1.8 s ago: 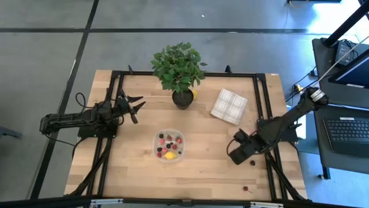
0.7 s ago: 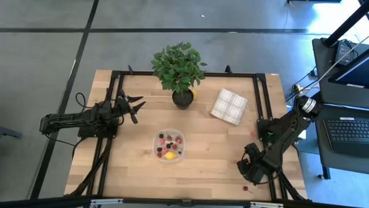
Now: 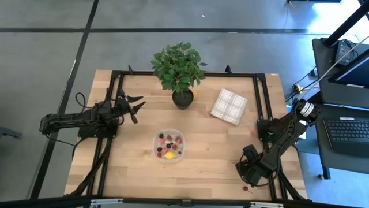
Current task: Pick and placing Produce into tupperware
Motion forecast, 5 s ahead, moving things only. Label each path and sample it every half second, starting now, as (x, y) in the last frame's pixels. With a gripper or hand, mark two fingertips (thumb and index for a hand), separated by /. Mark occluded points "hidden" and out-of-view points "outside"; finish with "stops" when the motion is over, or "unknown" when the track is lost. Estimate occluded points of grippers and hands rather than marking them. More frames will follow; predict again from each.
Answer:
blackberry: hidden hidden hidden hidden (183, 140) (175, 142) (170, 145) (162, 145) stops
robot's right gripper: (248, 165)/(255, 162) (253, 166)/(256, 165) (239, 161)/(242, 159) (204, 150)/(206, 147) (182, 142)/(183, 138) (173, 146)/(173, 143) (172, 147)/(172, 143) (173, 148)/(173, 141) (197, 158)/(199, 151) (227, 182)/(233, 178) (246, 190)/(253, 187)

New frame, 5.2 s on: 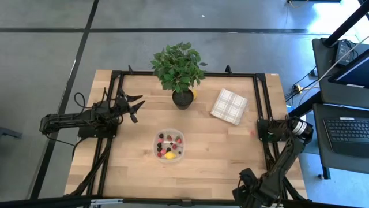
robot's right gripper: (246, 191)/(253, 188) (244, 192)/(251, 188) (243, 191)/(248, 188) (243, 189)/(246, 188) (216, 167)/(217, 165) (184, 149)/(184, 147) (171, 144)/(171, 142) stops

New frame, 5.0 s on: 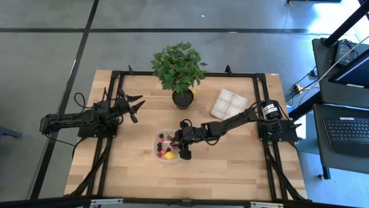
robot's right gripper: (172, 146)/(172, 140) (190, 142)/(190, 136) (234, 136)/(238, 131) (243, 138)/(252, 130) (248, 133)/(257, 124) (249, 138)/(256, 130) (249, 135)/(253, 125) (249, 133)/(251, 123) (251, 137)/(254, 127) (253, 136)/(255, 126) (255, 136)/(255, 127)

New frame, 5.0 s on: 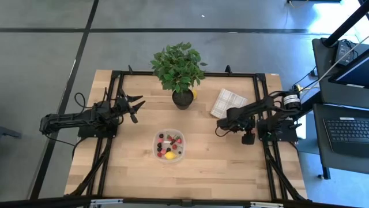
pink raspberry: (253, 133) (253, 133) (253, 133) (249, 133) hidden hidden (170, 141) (168, 144) (167, 143) stops
robot's right gripper: (255, 136)/(255, 127) (252, 137)/(253, 127) (254, 137)/(254, 129) (254, 135)/(254, 132) (235, 139)/(235, 136) (195, 142)/(195, 139) (169, 145)/(169, 142) (169, 147)/(168, 144) (169, 148)/(167, 140) (181, 144)/(179, 134) (207, 123)/(208, 113)

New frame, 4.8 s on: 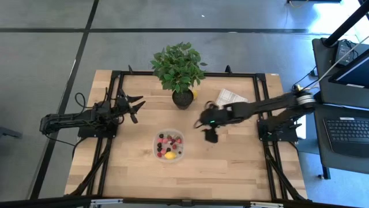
robot's right gripper: (201, 132)/(202, 122) (206, 110)/(209, 100) (203, 99)/(208, 88) (198, 92)/(206, 84) (193, 91)/(202, 84) (196, 92)/(204, 85) (195, 94)/(202, 85) (196, 101)/(197, 89) (200, 99)/(201, 88) (201, 97)/(201, 85) (199, 97)/(199, 85)

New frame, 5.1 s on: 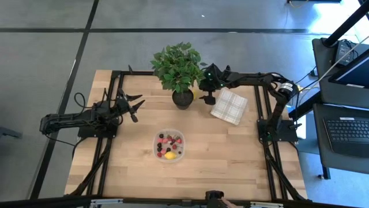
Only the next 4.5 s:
human hand: (225, 205)/(221, 198) (219, 205)/(214, 197) (216, 205)/(210, 198) (214, 205)/(209, 198) (213, 205)/(208, 197) (212, 205)/(208, 197) (213, 205)/(208, 197) (213, 206)/(209, 199) (218, 207)/(216, 202) outside
robot's right gripper: (200, 98)/(199, 87) (196, 99)/(195, 88) (194, 101)/(193, 90) (193, 100)/(192, 88) (192, 104)/(191, 93) (191, 103)/(190, 92) (191, 102)/(190, 92) (191, 100)/(190, 94) (195, 100)/(195, 94) (208, 105)/(208, 99)

